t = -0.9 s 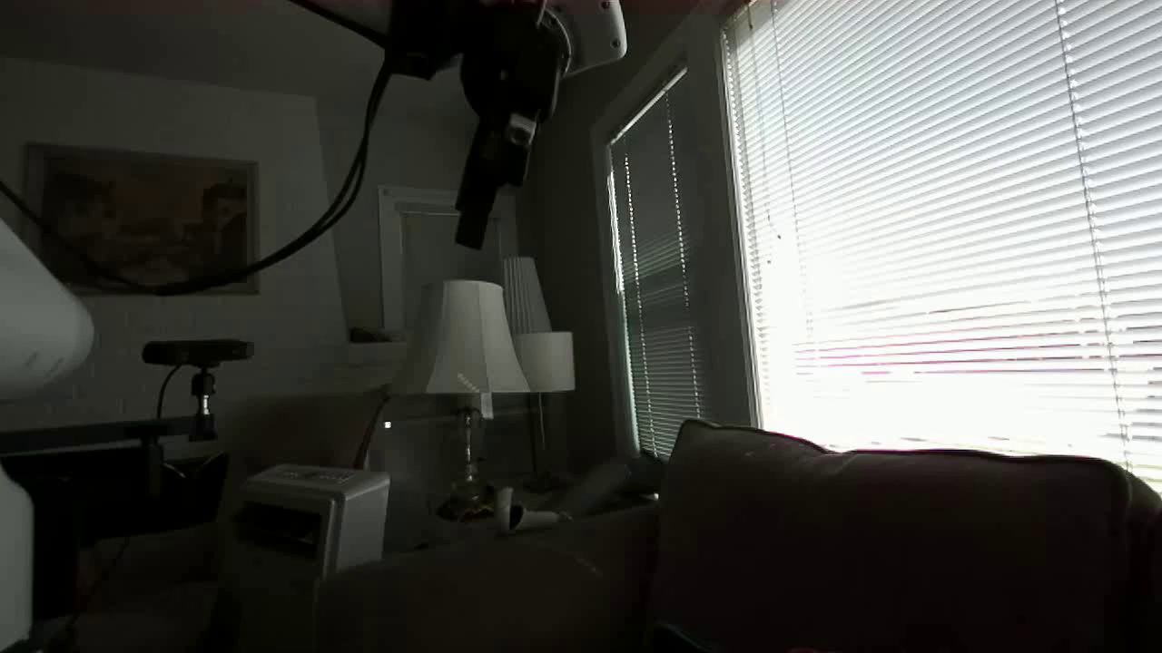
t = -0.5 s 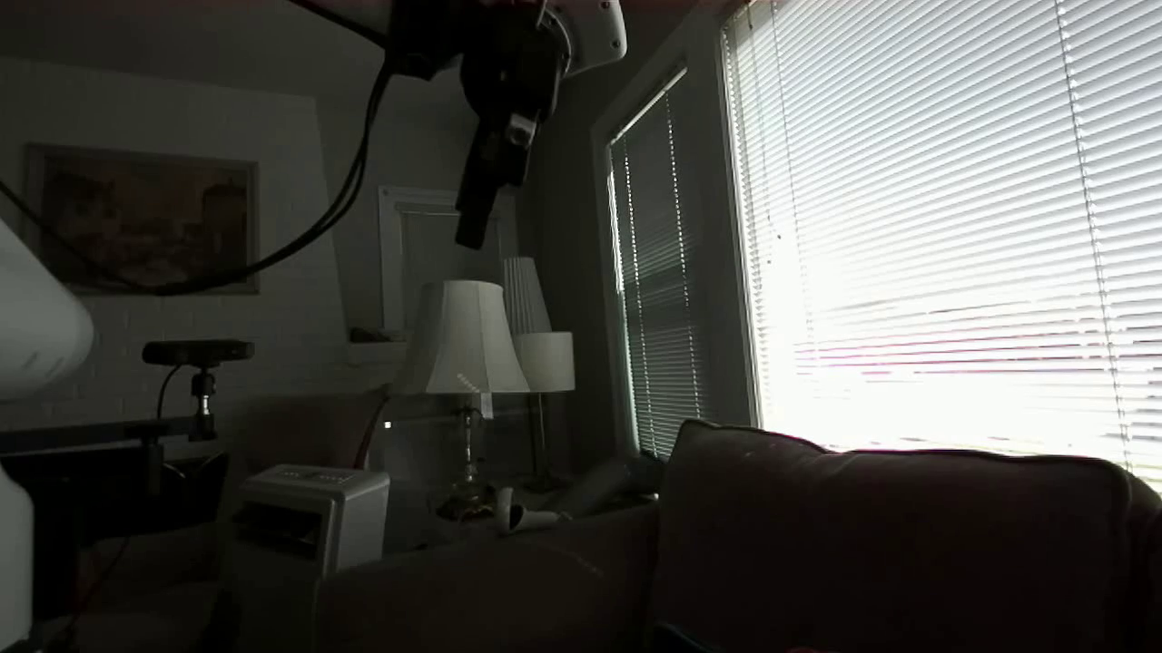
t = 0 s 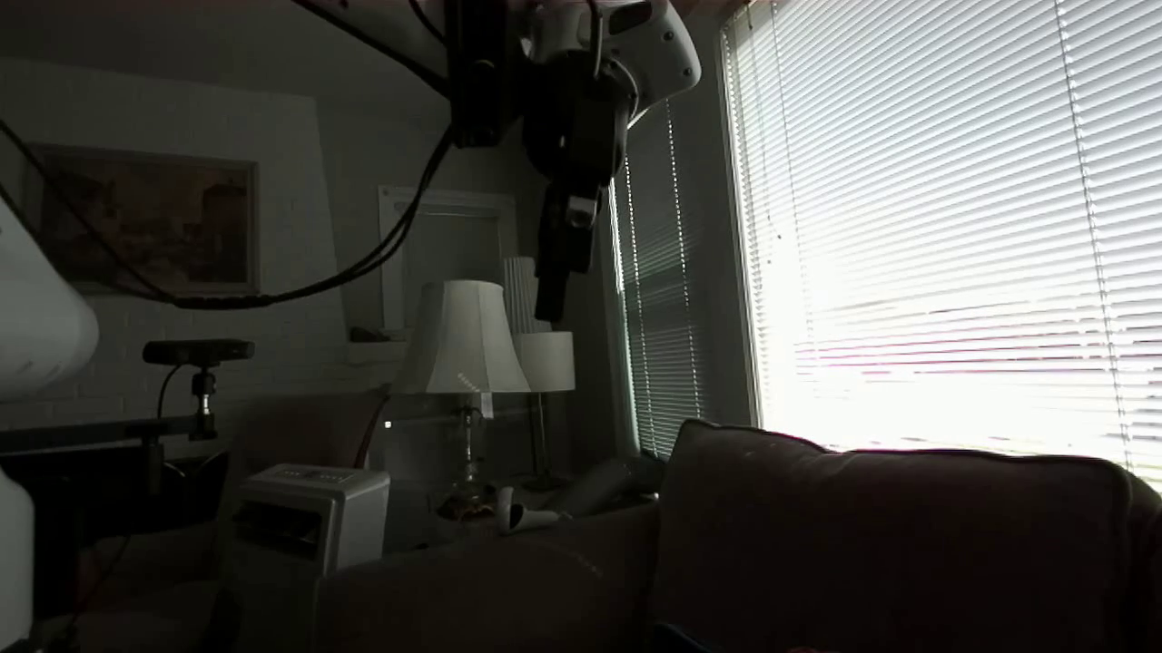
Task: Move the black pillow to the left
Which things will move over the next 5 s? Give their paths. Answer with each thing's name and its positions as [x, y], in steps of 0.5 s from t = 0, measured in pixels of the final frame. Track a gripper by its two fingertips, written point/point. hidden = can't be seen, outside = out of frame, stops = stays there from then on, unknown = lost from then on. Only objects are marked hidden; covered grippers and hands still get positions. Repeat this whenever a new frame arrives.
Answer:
black pillow: [686, 644] [686, 644] [686, 644] [686, 644] hidden hidden hidden hidden hidden [792, 635] [756, 612]
gripper: [570, 263]/[549, 315] [626, 474]/[632, 480] [718, 613]/[729, 572] outside/[706, 637] outside/[715, 634] outside/[753, 628] outside outside outside outside [713, 512]/[719, 511]

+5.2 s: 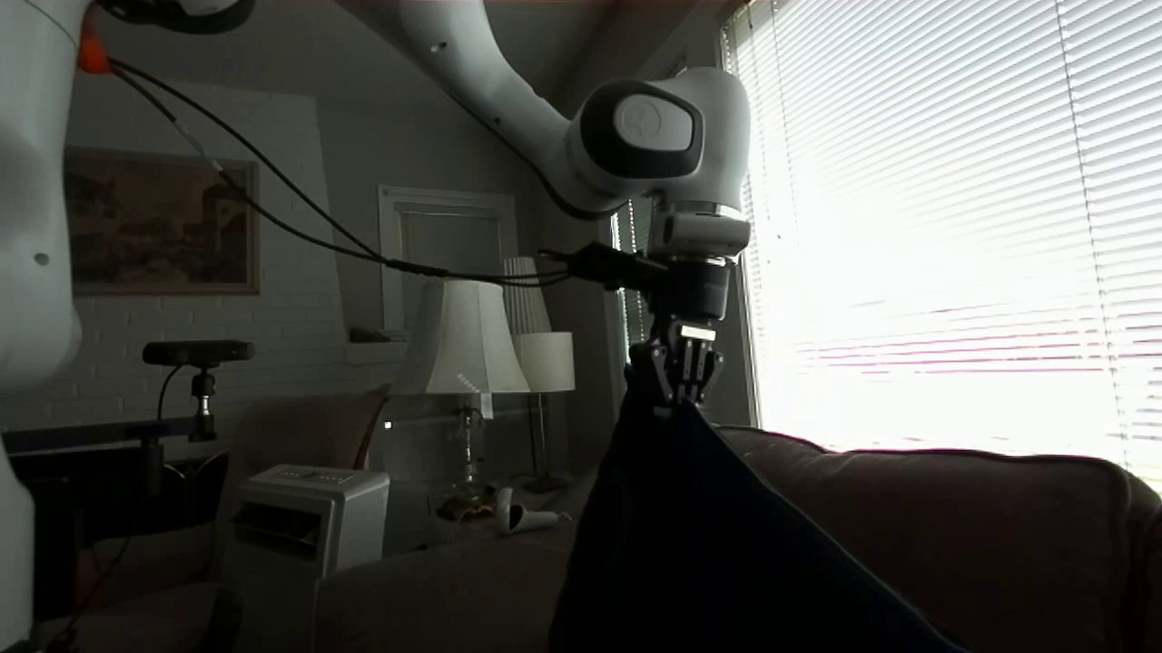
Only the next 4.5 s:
black pillow: [730, 595] [686, 564] [667, 600] [656, 604] [654, 602] [654, 602] [650, 602] [660, 604] stops
gripper: [671, 447]/[677, 447] [605, 417]/[609, 417] [601, 473]/[604, 471] [607, 511]/[608, 508] [583, 521]/[582, 518] [584, 524]/[579, 511] [574, 514]/[574, 474] [631, 518]/[635, 469] [648, 563]/[649, 511] [648, 558]/[649, 508]

